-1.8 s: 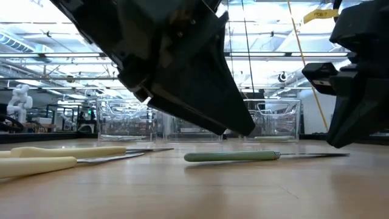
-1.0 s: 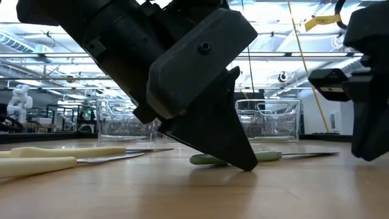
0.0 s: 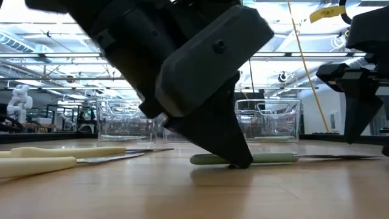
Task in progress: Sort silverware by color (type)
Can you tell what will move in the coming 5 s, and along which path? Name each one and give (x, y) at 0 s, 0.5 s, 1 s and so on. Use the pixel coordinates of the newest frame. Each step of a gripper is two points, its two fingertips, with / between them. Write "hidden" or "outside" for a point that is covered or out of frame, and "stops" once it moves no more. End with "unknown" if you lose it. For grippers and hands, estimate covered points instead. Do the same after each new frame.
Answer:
green-handled knife: (282, 158) (279, 158) (277, 158) (277, 158) (290, 154) (280, 158) (267, 160) (262, 161) (262, 161) (264, 161) (266, 162)
robot's left gripper: (233, 160)/(243, 165) (234, 118)/(245, 120) (242, 140)/(271, 151) (245, 170)/(260, 180) (250, 177)/(253, 180) (255, 156)/(258, 158) (247, 143)/(250, 145) (247, 144)/(250, 146) (244, 147)/(247, 149) (244, 149)/(247, 151) (253, 72)/(257, 71)
robot's right gripper: (384, 155)/(348, 143) (387, 154)/(350, 143) (383, 150)/(347, 140) (383, 151)/(347, 140) (388, 151)/(354, 140) outside/(372, 117) outside/(369, 111) (350, 114)/(324, 105) (323, 140)/(312, 133) (325, 151)/(323, 150) (334, 157)/(333, 156)

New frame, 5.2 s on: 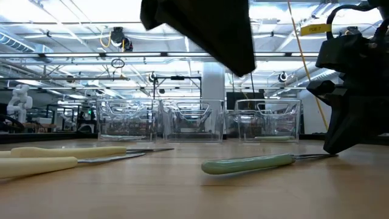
green-handled knife: (266, 162) (266, 162) (269, 163) (296, 159) (302, 158) (302, 158) (305, 159) (317, 161) (320, 161) stops
robot's left gripper: (245, 73)/(250, 71) (222, 147)/(253, 157) (227, 172)/(250, 186) (235, 169)/(240, 172) (236, 171)/(238, 173) (240, 173)/(241, 174) (243, 172)/(244, 173) (244, 172)/(245, 172) (244, 172)/(245, 172) (247, 171)/(247, 172) (281, 111)/(288, 112)
robot's right gripper: (334, 157)/(334, 157) (335, 158)/(335, 158) (336, 158)/(335, 158) (361, 117)/(343, 114) outside/(362, 109) (384, 138)/(354, 128) (374, 159)/(352, 151) outside/(378, 159) outside/(384, 150) outside/(384, 150) outside

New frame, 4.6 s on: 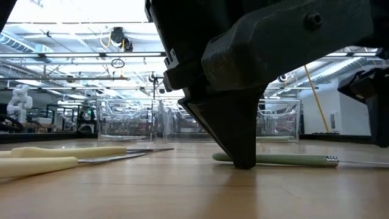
green-handled knife: (322, 161) (322, 160) (321, 159) (317, 157) (316, 156) (319, 156) (323, 157) (326, 157) (329, 156) stops
robot's left gripper: (247, 171)/(247, 172) (275, 106)/(286, 109) (263, 149)/(277, 165) (263, 158)/(270, 164) (294, 153)/(295, 154) (278, 118)/(281, 119) (280, 121)/(283, 122) (281, 121)/(285, 122) (282, 134)/(289, 137) (270, 124)/(287, 138) (271, 162)/(283, 175)
robot's right gripper: outside/(383, 146) outside outside outside outside outside outside outside outside outside outside

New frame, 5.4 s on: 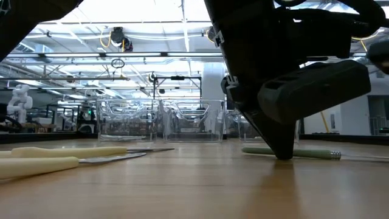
green-handled knife: (332, 155) (333, 155) (333, 155) (335, 155) (343, 155) (342, 155) (341, 155) (341, 151) (341, 148) (343, 146) (345, 146)
robot's left gripper: (279, 174)/(280, 175) (282, 151)/(286, 155) (282, 142)/(291, 153) (281, 160)/(287, 162) (290, 161)/(295, 164) (290, 160)/(295, 163) (289, 160)/(294, 163) (289, 159)/(294, 162) (290, 147)/(294, 151) (281, 128)/(295, 138) (282, 129)/(304, 140)

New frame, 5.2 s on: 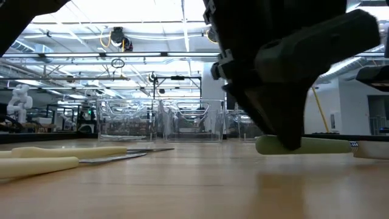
green-handled knife: (346, 147) (346, 147) (346, 147) (346, 147) (347, 146) (347, 145) (348, 141) (350, 141) (353, 137) (327, 114) (295, 90)
robot's left gripper: (272, 133)/(293, 144) (273, 120)/(296, 129) (272, 120)/(296, 128) (279, 130)/(302, 144) (288, 154)/(298, 161) (287, 156)/(291, 159) (288, 158)/(292, 161) (289, 158)/(293, 161) (291, 156)/(295, 159) (267, 123)/(270, 124) (249, 112)/(251, 113)
robot's right gripper: outside outside outside outside outside outside outside outside outside outside (388, 60)/(372, 56)

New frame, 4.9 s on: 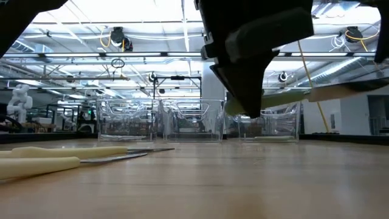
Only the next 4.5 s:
green-handled knife: (307, 95) (256, 72) hidden hidden hidden hidden hidden hidden hidden hidden
robot's left gripper: (252, 112)/(255, 114) (225, 77)/(228, 78) (250, 6)/(254, 6) outside outside outside outside outside outside outside
robot's right gripper: outside/(380, 62) (385, 13)/(370, 12) outside outside outside outside outside outside outside outside

